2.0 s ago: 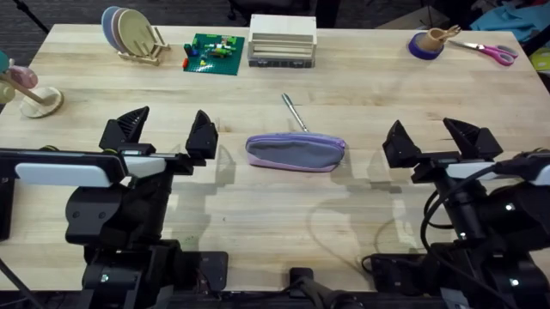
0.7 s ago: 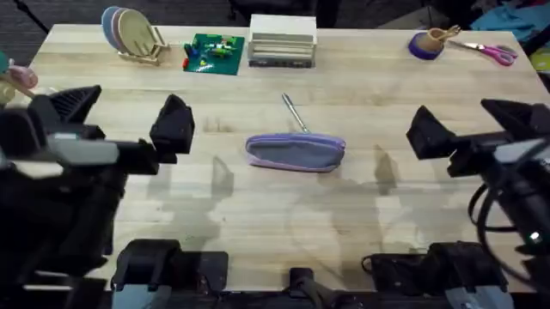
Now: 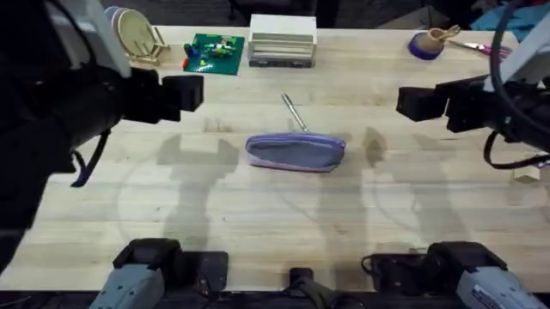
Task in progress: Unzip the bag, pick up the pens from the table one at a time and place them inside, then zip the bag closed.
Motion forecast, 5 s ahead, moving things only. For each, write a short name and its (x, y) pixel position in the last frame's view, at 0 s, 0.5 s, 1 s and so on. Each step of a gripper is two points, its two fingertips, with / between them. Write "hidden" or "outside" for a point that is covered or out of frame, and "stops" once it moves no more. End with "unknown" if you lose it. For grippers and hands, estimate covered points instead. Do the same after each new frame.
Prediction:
robot's left gripper: (129, 68)/(187, 77) (178, 72)/(222, 98) (182, 61)/(224, 92) (198, 75)/(229, 112) (239, 108)/(250, 148) (255, 119)/(260, 155) (257, 125)/(262, 158) (260, 130)/(263, 152) (262, 140)/(262, 140) stops
robot's right gripper: (406, 87)/(456, 79) (405, 88)/(455, 79) (397, 90)/(444, 83) (394, 90)/(438, 88) (402, 80)/(448, 79) (399, 93)/(443, 91) (399, 93)/(442, 91) (399, 91)/(443, 88) (399, 91)/(442, 89) (388, 113)/(426, 114) (379, 113)/(398, 123)

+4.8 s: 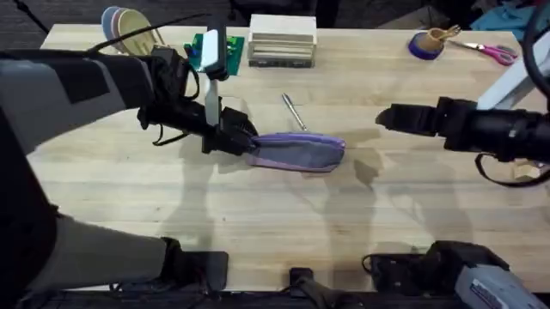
robot's right gripper: (380, 115)/(410, 121) (372, 123)/(385, 140) (370, 125)/(382, 146) (357, 130)/(370, 145) (341, 138)/(355, 153) (327, 136)/(338, 149) (324, 134)/(334, 147) (328, 132)/(334, 143) (335, 137)/(336, 142) (341, 142)/(341, 143) (352, 137)/(352, 137)

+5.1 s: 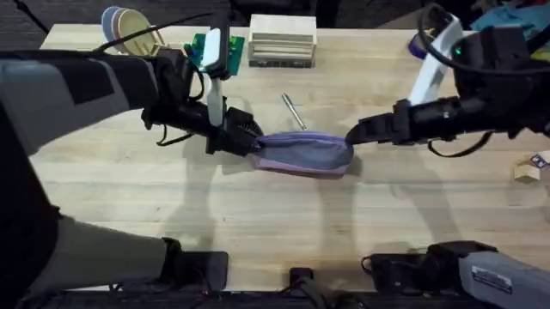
purple zippered pencil bag: (303, 154) (295, 148) (281, 143) (266, 141) (278, 144) (289, 148) (292, 151) stops
robot's left gripper: (267, 141)/(267, 141) (259, 140)/(259, 140) (257, 139)/(257, 140) (251, 140)/(251, 140) (251, 140)/(251, 140) (261, 139)/(261, 139) stops
robot's right gripper: (350, 136)/(350, 136) (322, 123)/(322, 123) (298, 121)/(298, 121) (249, 112)/(249, 112) (247, 111)/(247, 111) (285, 91)/(328, 83) (420, 12)/(478, 13) (393, 73)/(445, 65) (380, 154)/(420, 139) (384, 149)/(429, 140) (336, 153)/(375, 153)

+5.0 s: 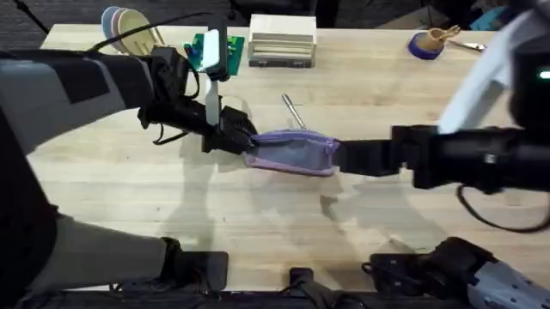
robot's right gripper: (336, 153)/(375, 153) (311, 153)/(349, 155) (298, 144)/(334, 146) (304, 145)/(328, 146) (316, 145)/(325, 146) (321, 146)/(321, 146) (324, 142)/(324, 142) (315, 137)/(315, 137) (284, 132)/(284, 132) (248, 134)/(248, 134) (236, 128)/(264, 123)

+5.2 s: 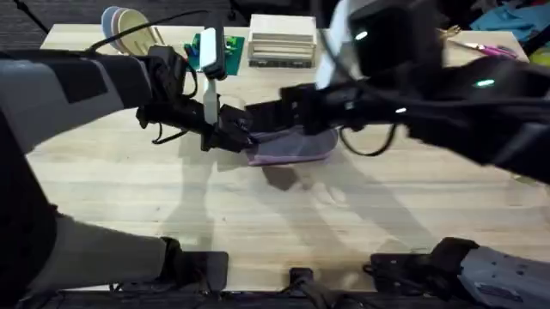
robot's left gripper: (261, 137)/(261, 137) (260, 123)/(264, 150) (261, 119)/(265, 153) (259, 103)/(264, 136) (252, 80)/(258, 115) (248, 78)/(254, 113) stops
robot's right gripper: (249, 117)/(285, 110) (288, 97)/(325, 83) (296, 106)/(325, 66) (303, 108)/(326, 58) (305, 104)/(325, 59) (314, 93)/(314, 93) (296, 124)/(296, 124) (294, 126)/(294, 126) (286, 139)/(286, 138) (289, 159)/(281, 119) (286, 145)/(279, 96)

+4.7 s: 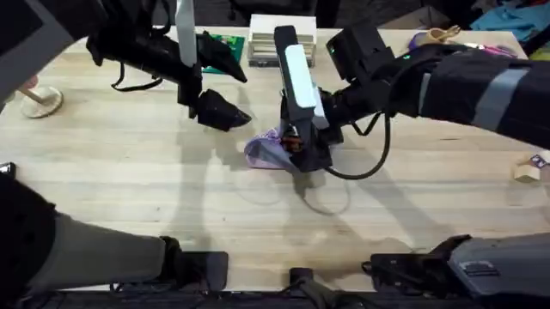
silver pen: (292, 109) (292, 109) (292, 109) (292, 109) (292, 109) (292, 109) (292, 109) (292, 109) (296, 104) (311, 76) (326, 49)
robot's right gripper: (288, 157)/(280, 117) (291, 128)/(290, 71) (290, 72)/(316, 37) (287, 67)/(315, 42) (290, 65)/(327, 53) (281, 64)/(319, 56) (272, 87)/(305, 79) (274, 105)/(302, 97) (291, 100)/(291, 100) (294, 95)/(294, 95) (316, 34)/(316, 34)

